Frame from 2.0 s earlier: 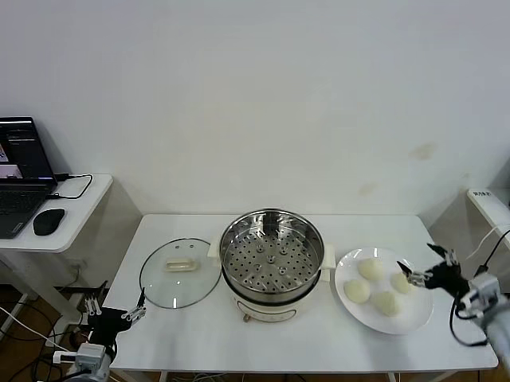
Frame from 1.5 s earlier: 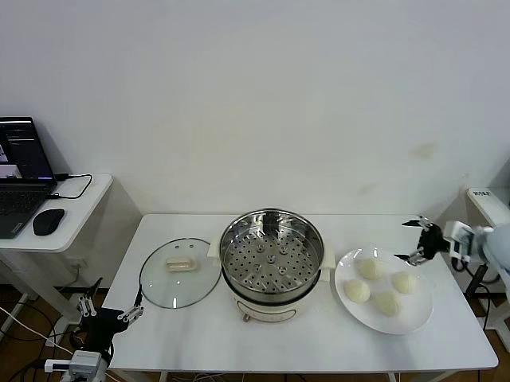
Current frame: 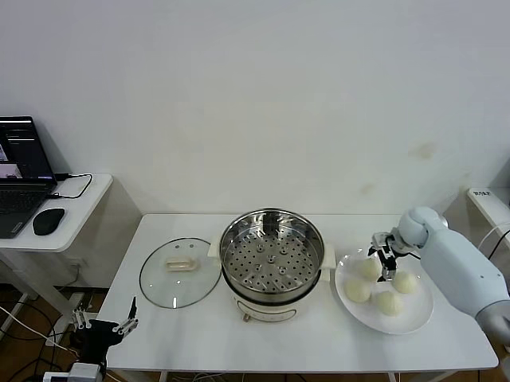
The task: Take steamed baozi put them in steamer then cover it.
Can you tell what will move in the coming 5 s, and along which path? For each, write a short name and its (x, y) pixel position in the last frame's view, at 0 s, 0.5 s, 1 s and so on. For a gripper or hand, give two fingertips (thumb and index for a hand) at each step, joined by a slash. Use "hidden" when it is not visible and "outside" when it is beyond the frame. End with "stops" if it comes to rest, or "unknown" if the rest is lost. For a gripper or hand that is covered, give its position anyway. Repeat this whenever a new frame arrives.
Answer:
white baozi: (371, 268) (369, 259) (368, 250) (355, 224) (309, 202) (277, 208) (265, 223) (266, 230) stops
robot's left gripper: (89, 281)/(129, 288) (91, 282)/(130, 289) (93, 282)/(132, 289) (95, 280)/(133, 287) (81, 284)/(121, 290) (72, 288)/(113, 294) (74, 292)/(114, 297) (77, 294)/(117, 299) (82, 295)/(120, 301) (88, 293)/(126, 300) (96, 291)/(134, 299)
robot's right gripper: (365, 248)/(374, 274) (365, 249)/(372, 272) (367, 246)/(372, 264) (346, 203)/(351, 222) (292, 181)/(304, 199) (259, 199)/(279, 210) (250, 215)/(271, 221) (252, 221)/(272, 227) (251, 218)/(277, 227) (260, 204)/(284, 222) (312, 197)/(326, 226)

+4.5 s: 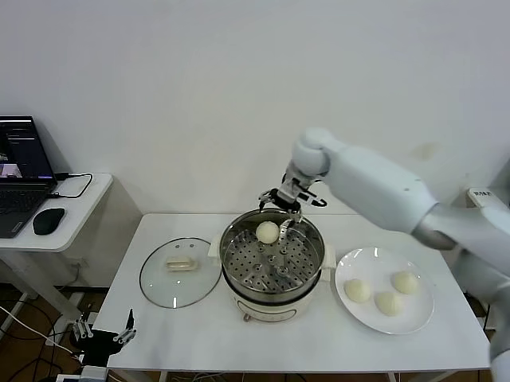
white baozi: (357, 290) (357, 290) (357, 290) (357, 290) (357, 290) (356, 290) (356, 289) (356, 284) (354, 254) (317, 221) (271, 225)
human hand: outside outside outside outside outside outside outside outside (12, 215)/(32, 210) (34, 206)/(60, 202) (32, 207)/(58, 203)
robot's left gripper: (88, 293)/(126, 300) (96, 291)/(134, 299) (99, 294)/(136, 302) (98, 301)/(135, 309) (101, 303)/(137, 312) (101, 304)/(136, 312) (101, 305)/(136, 313) (101, 303)/(137, 311) (99, 297)/(135, 305) (94, 289)/(132, 297) (90, 285)/(129, 293)
robot's right gripper: (260, 204)/(284, 222) (312, 197)/(326, 226) (361, 224)/(370, 254) (365, 255)/(372, 284) (356, 267)/(363, 295) (354, 270)/(360, 298) (354, 272)/(359, 297) (356, 272)/(359, 290) (354, 236)/(357, 254) (313, 203)/(317, 222) (266, 214)/(271, 232)

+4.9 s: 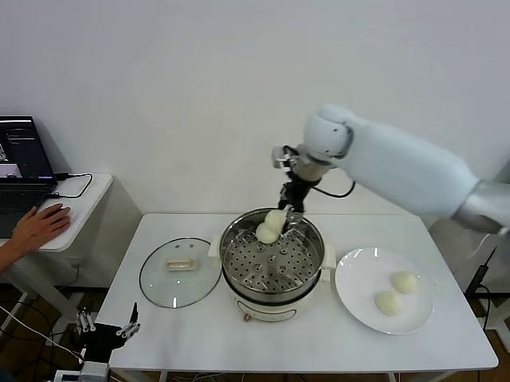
white baozi: (277, 220) (252, 242) (243, 251) stops
white baozi: (388, 302) (388, 302) (388, 302) (388, 302) (388, 302) (388, 302) (388, 302) (388, 302) (388, 302) (389, 301) (384, 284)
human hand: (36, 207)/(62, 204) (22, 208)/(44, 200) outside outside outside outside outside outside outside outside outside
robot's left gripper: (90, 286)/(129, 293) (92, 285)/(131, 293) (94, 286)/(132, 293) (95, 288)/(132, 296) (102, 287)/(140, 295) (107, 293)/(144, 300) (107, 300)/(144, 308) (106, 304)/(143, 312) (106, 307)/(143, 315) (107, 306)/(143, 314) (107, 300)/(143, 307)
robot's right gripper: (274, 209)/(278, 228) (249, 232)/(253, 250) (240, 240)/(243, 258) (244, 227)/(249, 254) (317, 214)/(326, 244) (381, 258)/(391, 289) (397, 279)/(408, 310) (392, 282)/(400, 313) (384, 283)/(391, 312) (384, 286)/(389, 308) (382, 271)/(386, 291)

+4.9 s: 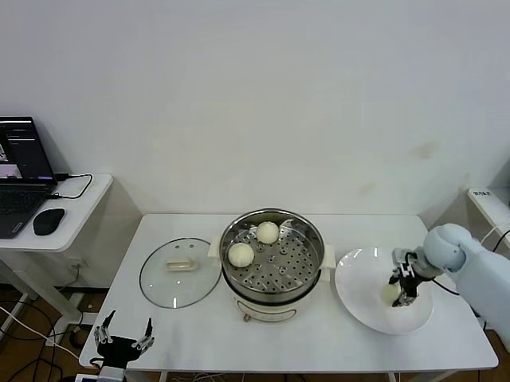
white baozi: (392, 294) (350, 245) (286, 224) (271, 239) (271, 267) (268, 273) stops
robot's left gripper: (108, 302)/(144, 309) (100, 294)/(137, 301) (92, 295)/(131, 300) (89, 294)/(129, 299) (87, 295)/(127, 300) (87, 297)/(127, 301) (89, 296)/(128, 301) (92, 294)/(130, 299) (98, 289)/(136, 295) (100, 292)/(138, 298) (98, 298)/(135, 304)
robot's right gripper: (386, 278)/(389, 298) (341, 230)/(346, 250) (279, 216)/(285, 225) (263, 233)/(275, 241) (261, 261)/(277, 267) (256, 269)/(273, 273) (253, 272)/(272, 276) (248, 256)/(279, 267) (286, 215)/(308, 241) (358, 213)/(368, 243) (383, 234)/(391, 261)

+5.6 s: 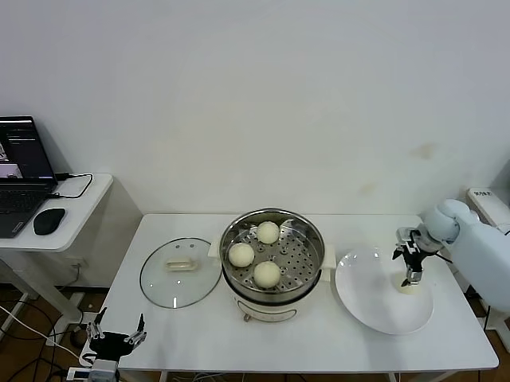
white baozi: (405, 282) (405, 282) (405, 282) (405, 281) (404, 273) (386, 244) (344, 221) (304, 216) (291, 230) (290, 247) (291, 249)
robot's left gripper: (99, 298)/(135, 305) (99, 298)/(135, 305) (101, 297)/(137, 305) (102, 298)/(138, 305) (103, 297)/(138, 304) (102, 292)/(137, 300) (96, 286)/(133, 294) stops
robot's right gripper: (391, 252)/(399, 278) (396, 258)/(405, 284) (399, 261)/(408, 287) (401, 263)/(408, 286) (403, 261)/(408, 279) (386, 228)/(390, 247) (339, 197)/(344, 216) (303, 201)/(311, 220) (290, 215)/(298, 233) (288, 232)/(296, 249) (289, 236)/(297, 255)

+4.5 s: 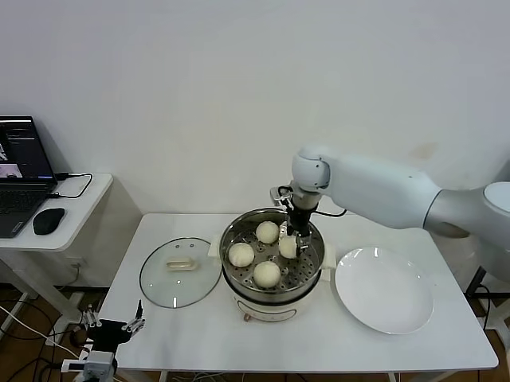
robot's left gripper: (96, 285)/(134, 291) (98, 285)/(135, 291) (103, 283)/(140, 290) (107, 281)/(144, 288) (108, 274)/(145, 280) (107, 267)/(144, 272) (116, 256)/(145, 271) (142, 251)/(158, 269) (160, 249)/(169, 268) (162, 240)/(170, 259) (163, 237)/(170, 257)
robot's right gripper: (288, 232)/(296, 249) (289, 236)/(297, 255) (295, 220)/(304, 246) (324, 196)/(325, 225) (354, 169)/(335, 194) (407, 196)/(376, 206) (439, 245)/(405, 245) (448, 261)/(414, 259) (453, 270)/(417, 267) (456, 274)/(420, 270) (457, 277)/(421, 272)

